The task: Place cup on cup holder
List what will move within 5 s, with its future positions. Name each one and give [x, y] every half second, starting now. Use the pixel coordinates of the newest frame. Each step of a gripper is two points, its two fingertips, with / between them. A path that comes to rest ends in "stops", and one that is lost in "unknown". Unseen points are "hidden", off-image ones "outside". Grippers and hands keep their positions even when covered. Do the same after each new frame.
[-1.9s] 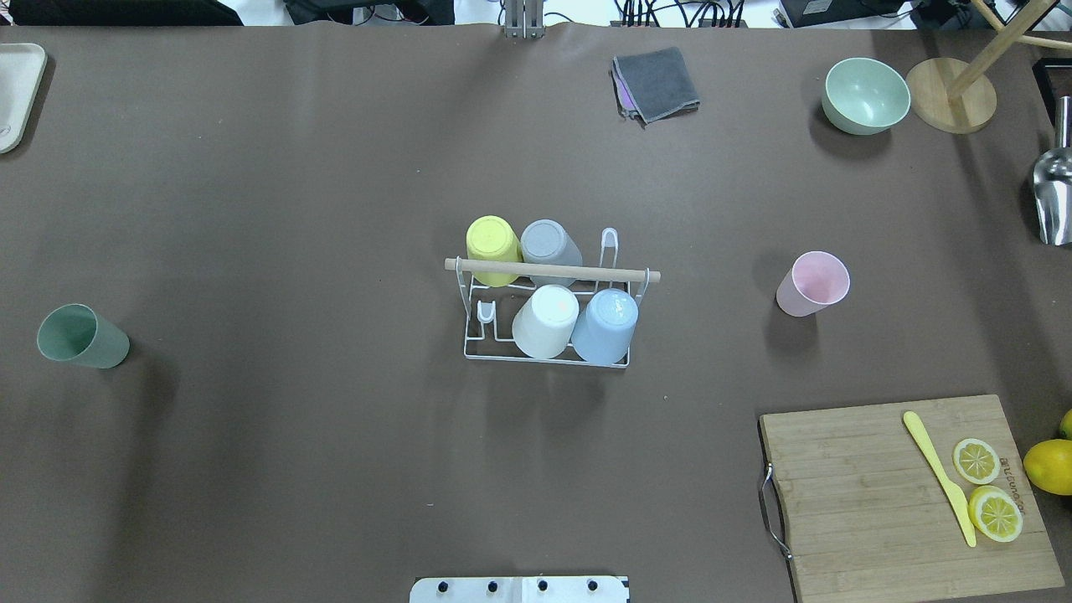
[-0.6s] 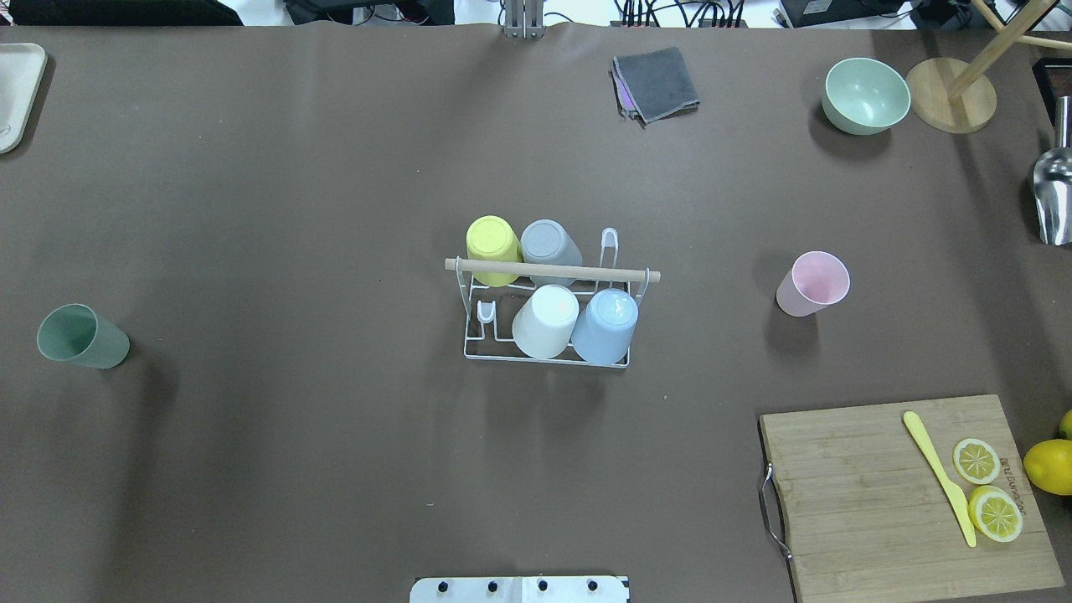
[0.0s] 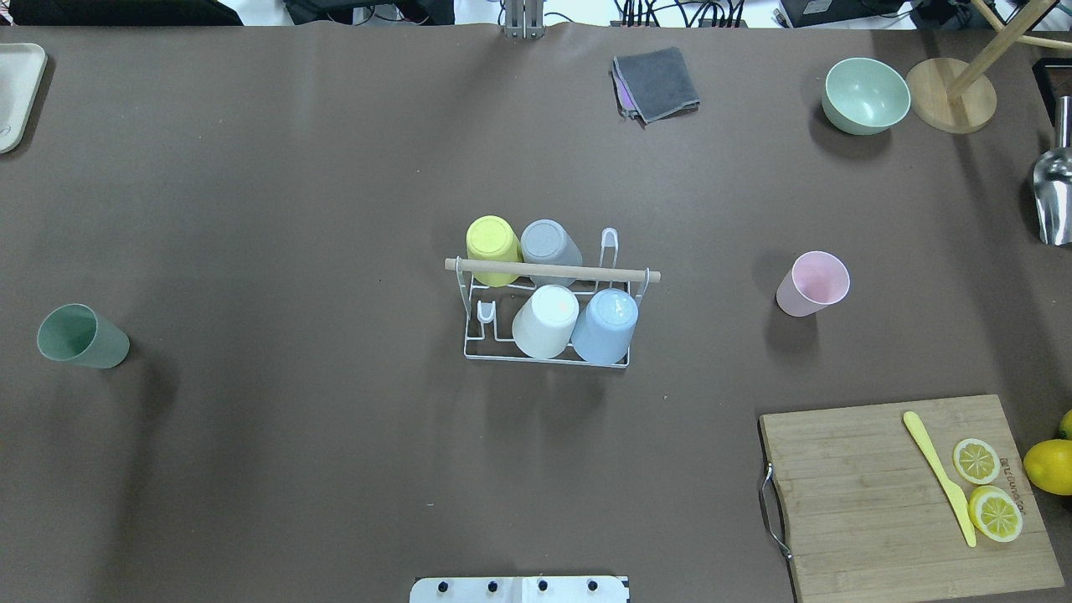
robot's left gripper: outside outside outside outside outside outside outside outside outside outside/[32, 143] [24, 210]/[89, 194]
robot's right gripper: outside outside outside outside [1044, 193]/outside [940, 134]/[1000, 127] [843, 110]/[902, 106] [780, 168]/[837, 166] [781, 226]/[840, 220] [788, 244]/[845, 238] [775, 248]/[832, 242]

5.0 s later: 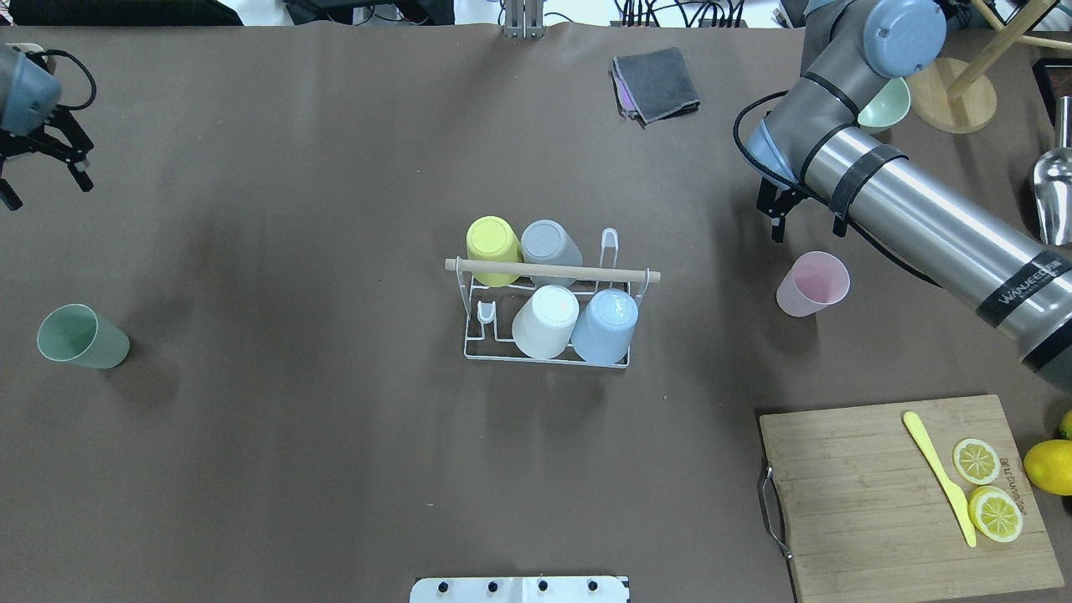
pink cup: [814, 283] [814, 283] [814, 283] [814, 283] [814, 284] [814, 280] [816, 264] [817, 249] [807, 192] [785, 137] [747, 118]
robot's left gripper: [21, 207]/[87, 190] [20, 238]/[88, 226] [15, 244]/[84, 233] [39, 257]/[105, 244] [59, 271]/[124, 258] [64, 282]/[129, 270] [67, 297]/[132, 286] [65, 303]/[131, 291] [66, 311]/[131, 300] [70, 322]/[137, 312] [68, 326]/[134, 315]
robot's right gripper: [776, 247]/[833, 241] [759, 268]/[816, 264] [762, 279]/[819, 276] [769, 291]/[827, 288] [769, 305]/[827, 301] [772, 314]/[831, 310] [780, 320]/[823, 317] [780, 287]/[824, 285] [766, 222]/[811, 218] [744, 157]/[787, 142] [689, 125]/[733, 108]

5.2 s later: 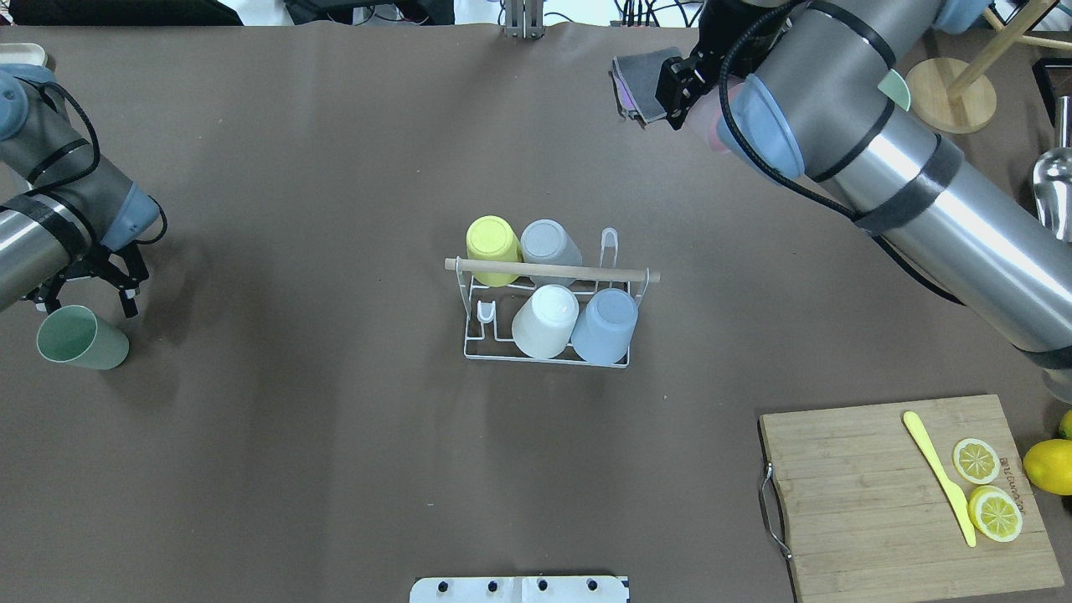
pink cup: [727, 111] [691, 100] [626, 99] [617, 105] [627, 128] [619, 164] [613, 190] [610, 202] [606, 214] stops
green cup: [82, 337] [82, 338] [80, 338] [80, 340] [81, 341] [98, 325] [131, 284] [175, 227] [219, 170] [265, 124] [303, 89]
robot's left gripper: [66, 327]/[132, 317] [55, 336]/[123, 327] [52, 351]/[120, 343] [59, 357]/[118, 350] [63, 362]/[113, 356] [84, 349]/[131, 344] [107, 303]/[149, 297] [160, 232]/[198, 229] [216, 179]/[250, 176] [255, 121]/[287, 120] [321, 96]/[354, 97]
robot's right gripper: [672, 126]/[715, 106] [645, 119]/[683, 89] [582, 113]/[617, 78] [572, 112]/[605, 77] [588, 127]/[616, 94] [575, 169]/[598, 135] [573, 199]/[594, 164] [569, 210]/[589, 175] [569, 218]/[589, 183] stops

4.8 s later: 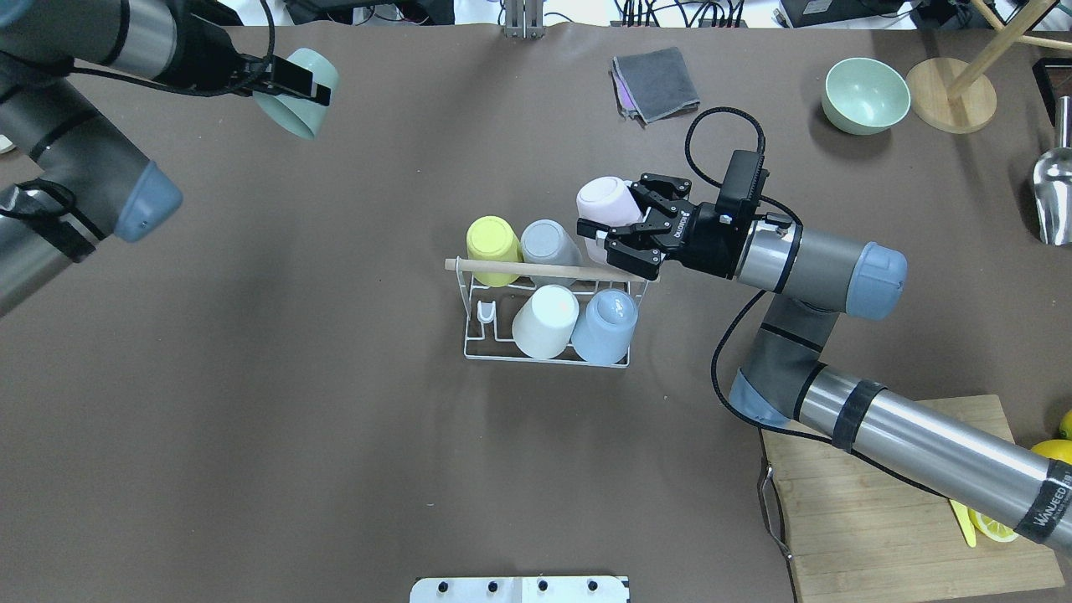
pink cup: [610, 219] [610, 222] [606, 253] stops
green cup: [297, 94] [316, 80] [332, 62] [379, 130] [405, 163] [426, 185] [460, 245] [466, 263] [472, 281] stops
robot's left gripper: [298, 98]/[330, 99] [331, 92]/[360, 91] [334, 68]/[361, 59] [384, 146]/[409, 141] [405, 160]/[431, 158] [427, 183]/[458, 188] [465, 243]/[498, 257] [481, 283]/[516, 301] [470, 277]/[507, 293] stops
robot's right gripper: [573, 223]/[592, 189] [571, 226]/[590, 191] [575, 233]/[600, 186] [585, 211]/[611, 164] [610, 120]/[642, 77] [646, 52]/[689, 13] [690, 33]/outside [738, 32]/outside [784, 42]/[848, 2] [837, 36]/outside [837, 30]/outside

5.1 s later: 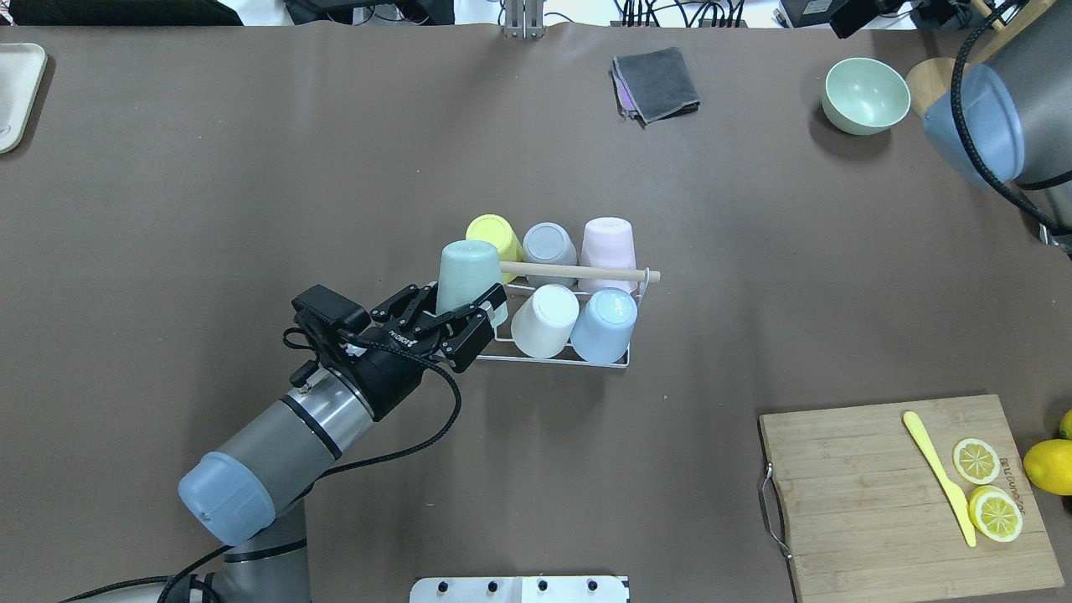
green cup: [471, 283] [468, 277] [457, 266] [460, 269] [466, 272] [469, 273] [470, 284] [487, 314] [486, 325] [484, 333] [484, 333]
robot's left gripper: [465, 275]/[502, 290] [461, 266]/[498, 281] [450, 256]/[488, 268] [451, 258]/[490, 270] [459, 262]/[498, 275] [460, 264]/[499, 276] [456, 268]/[496, 280] [440, 265]/[495, 279] [433, 254]/[489, 267] [389, 182]/[444, 193] [323, 125]/[377, 136]
robot's right gripper: [836, 29]/outside [833, 28]/outside [859, 39]/outside [920, 76]/[989, 38] [970, 74]/[1041, 36] [1006, 72]/outside outside outside outside outside outside

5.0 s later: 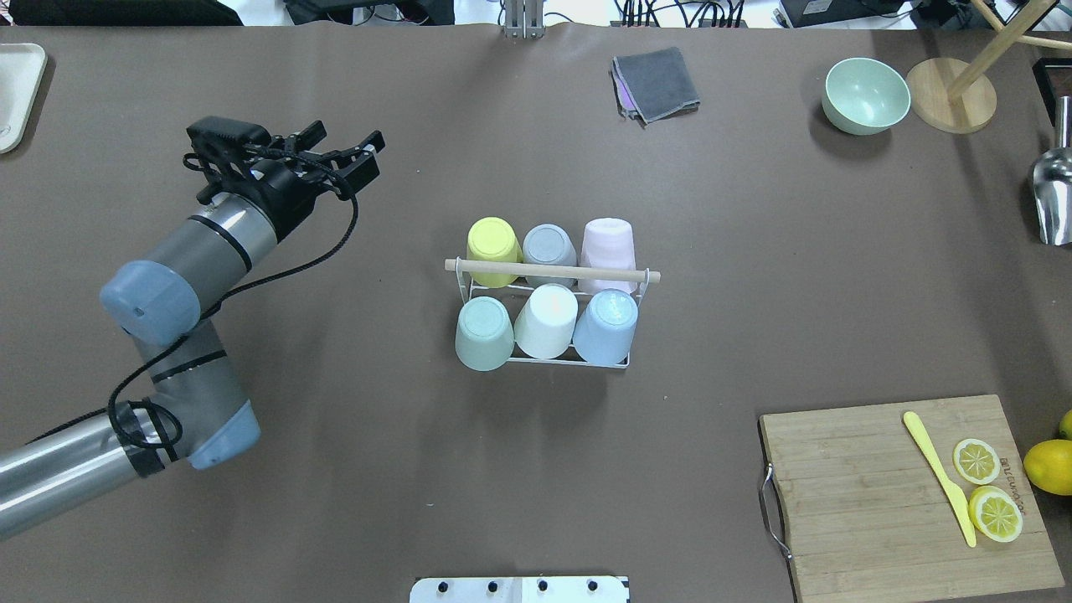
robot's left gripper: [327, 126]/[382, 137] [249, 135]/[303, 145] [180, 150]/[239, 158] [105, 147]/[167, 158] [27, 115]/[95, 133] outside/[1, 129] outside outside outside outside outside

